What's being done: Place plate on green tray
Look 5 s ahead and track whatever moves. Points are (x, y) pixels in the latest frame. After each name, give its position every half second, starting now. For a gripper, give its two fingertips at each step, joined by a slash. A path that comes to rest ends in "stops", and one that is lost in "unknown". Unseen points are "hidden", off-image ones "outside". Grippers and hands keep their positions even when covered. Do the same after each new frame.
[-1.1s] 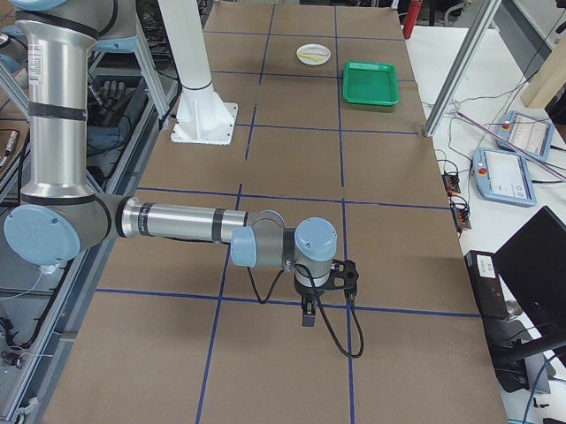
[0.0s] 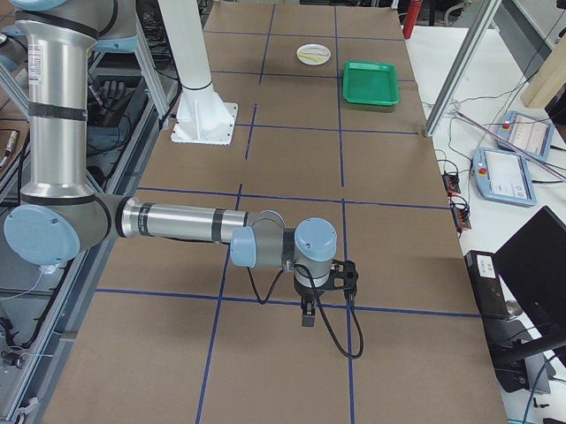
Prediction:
white plate with yellow utensils: (313, 54) (313, 54) (313, 54) (313, 54) (313, 54) (313, 54) (315, 54) (318, 55) (327, 57) (348, 63) (359, 70)
right gripper: outside outside (318, 31)/(318, 28) (316, 43)/(316, 40) (315, 47)/(315, 44) (316, 48)/(316, 46) (317, 47)/(317, 46) (319, 47)/(319, 45) (327, 48)/(327, 47) (345, 54)/(345, 52) (355, 60)/(355, 58)

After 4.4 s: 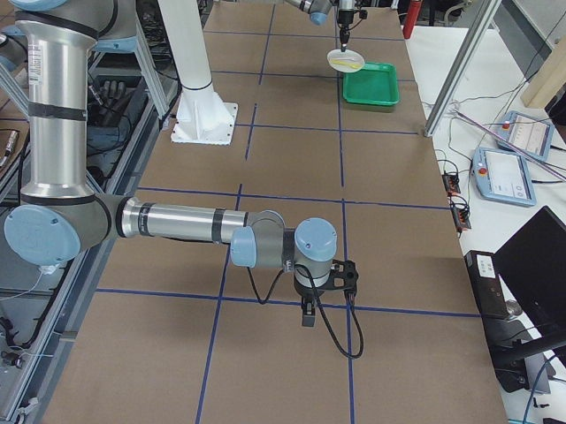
white plate with yellow utensils: (346, 61) (356, 68) (367, 75) (371, 80) stops
right gripper: (343, 52)/(343, 50) (353, 59)/(353, 57) (362, 65)/(362, 63) (364, 61)/(363, 59) (357, 48)/(357, 46) (351, 35)/(350, 33) outside outside outside outside outside

